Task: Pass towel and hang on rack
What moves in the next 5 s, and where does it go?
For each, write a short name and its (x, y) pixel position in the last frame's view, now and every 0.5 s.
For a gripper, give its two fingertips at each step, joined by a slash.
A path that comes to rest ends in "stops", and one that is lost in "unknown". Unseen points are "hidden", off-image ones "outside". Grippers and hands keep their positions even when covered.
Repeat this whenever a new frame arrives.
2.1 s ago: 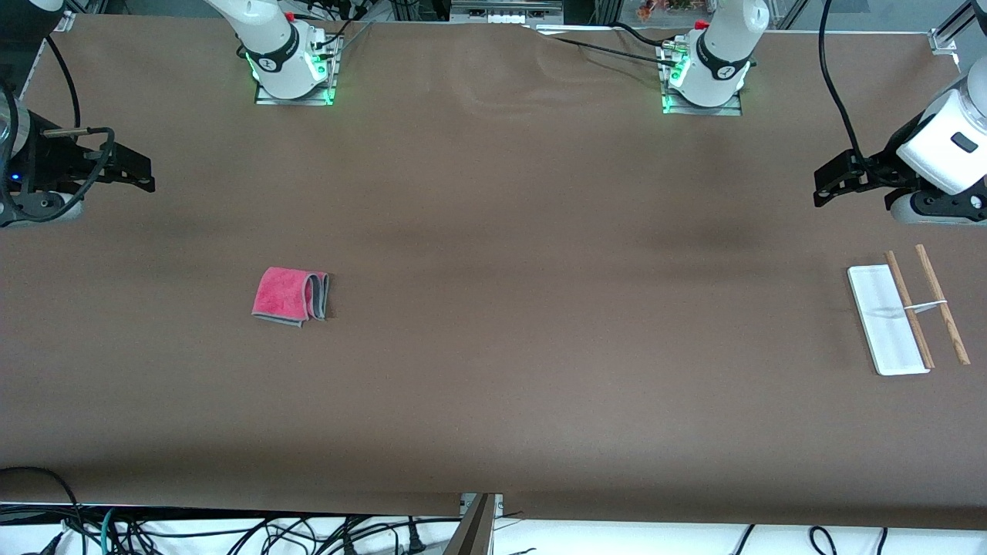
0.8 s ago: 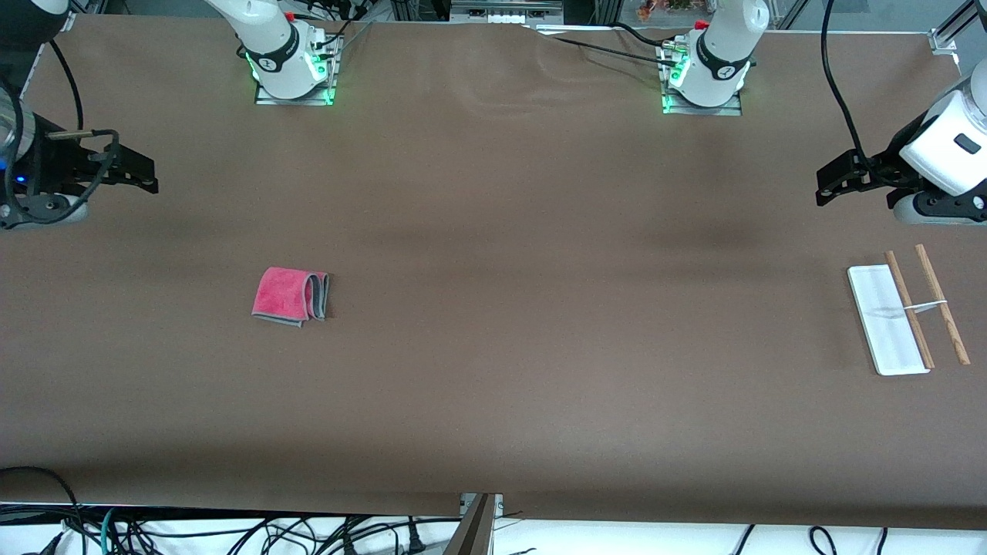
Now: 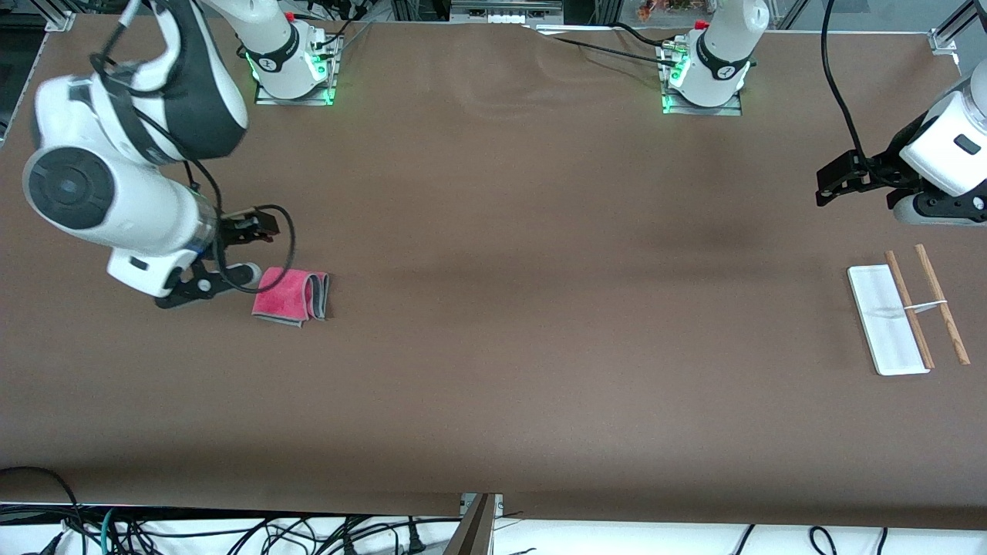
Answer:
robot's right gripper: (213, 254)/(267, 238) (255, 300)/(302, 285) (278, 313)/(323, 302) (303, 315)/(344, 307) (304, 315)/(344, 307) (310, 314)/(336, 309) (310, 312)/(331, 308) (312, 312)/(325, 309) stops

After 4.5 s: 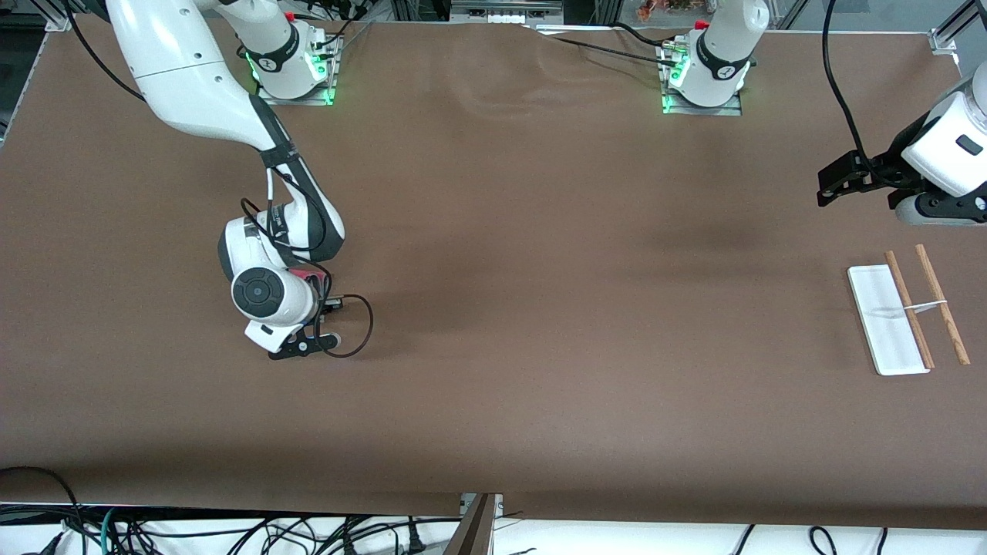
pink towel: (290, 296) (291, 297) (292, 298) (321, 334) (432, 292) (502, 271) (559, 253) (553, 253) (554, 253) (547, 249) (554, 240)
robot's left gripper: (822, 199)/(886, 201) (819, 202)/(883, 204) (818, 202)/(882, 204) (816, 201)/(880, 204) (817, 202)/(882, 204) (817, 202)/(881, 204) (812, 200)/(878, 204) (782, 209)/(842, 217) (752, 222)/(807, 229) (706, 240)/(750, 258) (664, 246)/(696, 277)
robot's right gripper: (312, 312)/(320, 310) (316, 311)/(317, 311) (316, 316)/(316, 316) (322, 304)/(323, 304) (395, 265)/(395, 265) (505, 243)/(506, 243) (548, 211)/(548, 211) (558, 205)/(559, 204) (561, 206)/(561, 206) (565, 193)/(565, 192) (565, 183)/(565, 183)

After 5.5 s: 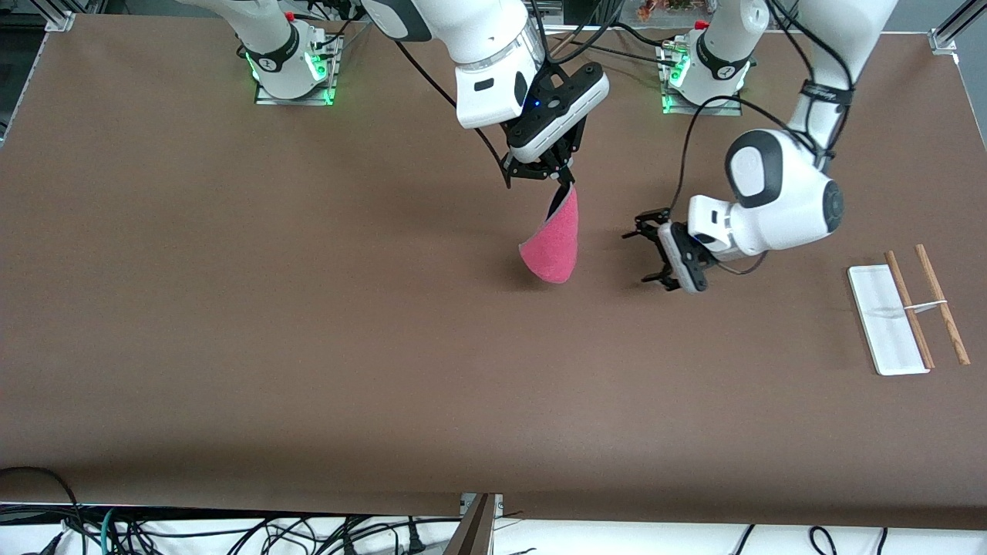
pink towel: (551, 242) (551, 246) (558, 245) (560, 245) (560, 246) (561, 246) (562, 245) (579, 257) (605, 275) (628, 289) (709, 293)
robot's left gripper: (627, 238)/(645, 277) (586, 228)/(593, 270) (570, 223)/(570, 264) (569, 226)/(569, 264) (568, 229)/(568, 270) (563, 241)/(563, 259) (568, 253)/(567, 255) (575, 258)/(575, 259) (601, 266)/(601, 268) (640, 269)/(641, 270) (733, 271)/(733, 272)
robot's right gripper: (566, 184)/(566, 184) (571, 186)/(572, 185) (576, 189)/(576, 189) (578, 191)/(578, 191) (580, 191)/(581, 191) (580, 191)/(581, 191) (580, 191)/(581, 191) (581, 191)/(581, 191) (570, 202)/(588, 182) (519, 230)/(564, 188) (410, 277)/(462, 244)

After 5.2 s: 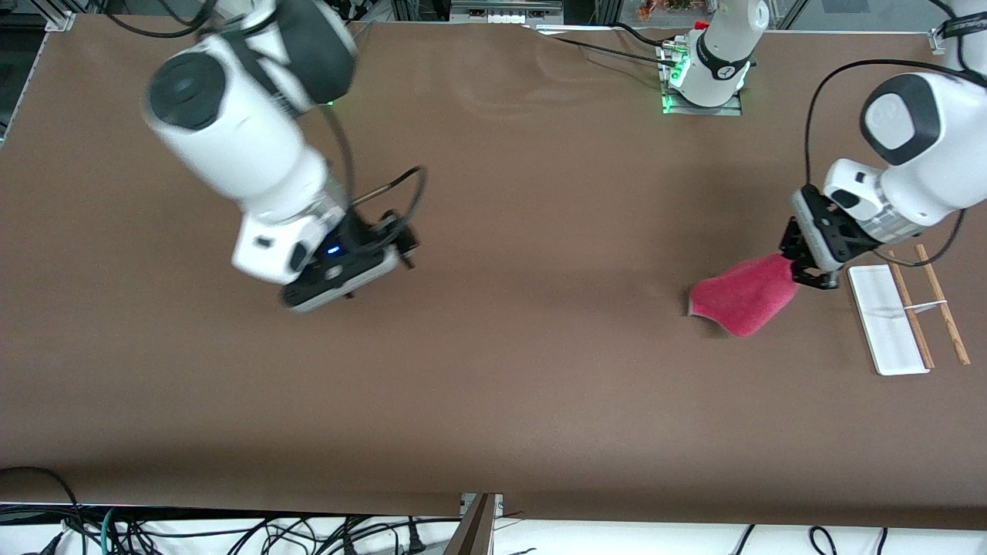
pink towel: (745, 294) (820, 298) (865, 308) (887, 306) (909, 303) (927, 300) (925, 299) (919, 299) (911, 302) stops
robot's left gripper: (772, 276)/(772, 277) (870, 280)/(871, 281) (914, 288)/(914, 289) (973, 288)/(974, 289) outside outside outside outside outside outside outside
robot's right gripper: (349, 293)/(404, 266) (148, 301)/(209, 296) (51, 231)/(115, 236) (52, 200)/(118, 200) (67, 190)/(134, 187) stops

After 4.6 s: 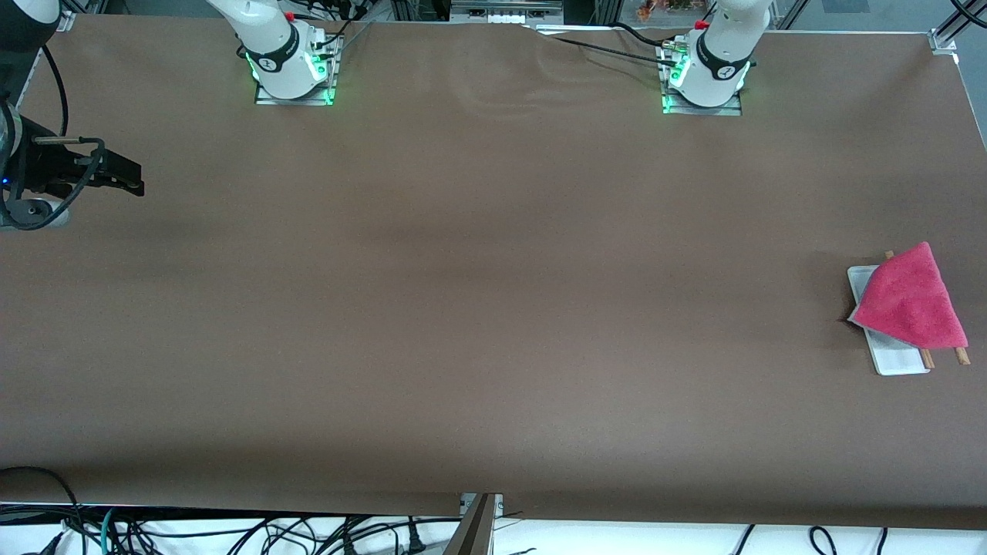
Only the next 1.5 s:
robot's left gripper: outside outside (941, 234)/outside (841, 187)/(903, 193)

